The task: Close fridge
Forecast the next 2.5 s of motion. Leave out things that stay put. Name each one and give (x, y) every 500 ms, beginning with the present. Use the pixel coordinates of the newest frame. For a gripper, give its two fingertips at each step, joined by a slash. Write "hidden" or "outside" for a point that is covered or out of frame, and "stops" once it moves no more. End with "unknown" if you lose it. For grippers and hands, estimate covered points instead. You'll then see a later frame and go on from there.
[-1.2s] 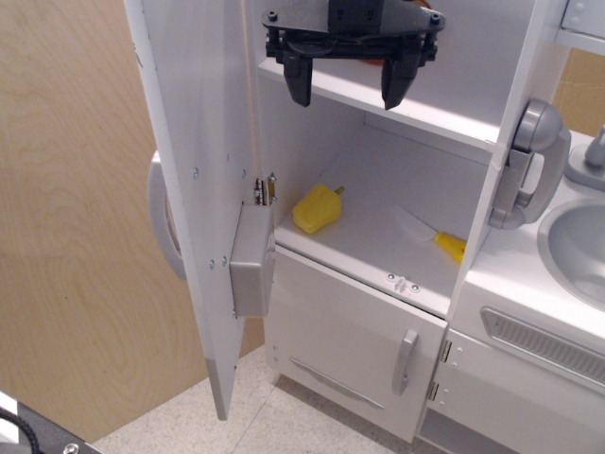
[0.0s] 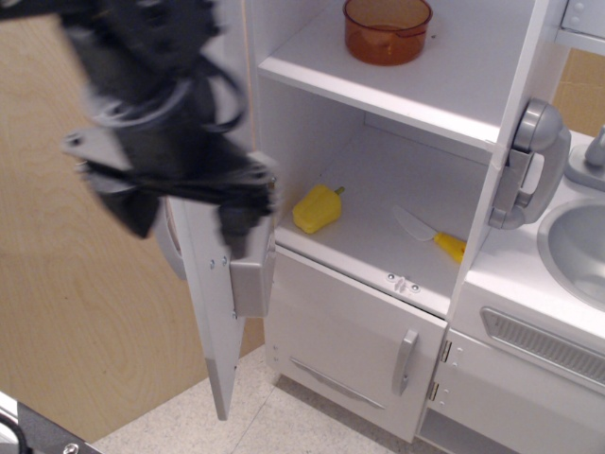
white upper fridge door: (205, 166) (205, 166) (205, 166) (283, 177) (351, 153) (377, 143)
black robot gripper: (142, 236)/(237, 256) (49, 162)/(137, 176) (33, 100)/(117, 111) (144, 78)/(225, 84) (228, 61)/(302, 62) (267, 56)/(333, 56)

